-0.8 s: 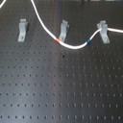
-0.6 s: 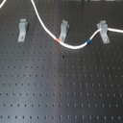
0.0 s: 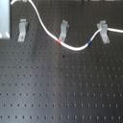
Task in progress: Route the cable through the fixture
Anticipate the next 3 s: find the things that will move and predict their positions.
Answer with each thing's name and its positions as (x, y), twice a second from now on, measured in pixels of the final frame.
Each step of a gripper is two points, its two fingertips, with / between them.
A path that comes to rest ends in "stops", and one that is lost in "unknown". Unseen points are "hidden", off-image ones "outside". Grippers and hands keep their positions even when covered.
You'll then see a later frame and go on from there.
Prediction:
white cable with colored bands: (56, 39) (58, 41) (60, 42) (60, 42) (60, 42) (60, 41) (61, 40)
robot gripper: (25, 2)/(25, 0) (23, 10)/(23, 8) (21, 17)/(21, 15) (19, 19)/(20, 17) (18, 20)/(19, 18) (16, 22)/(17, 20) (15, 25)/(16, 22)

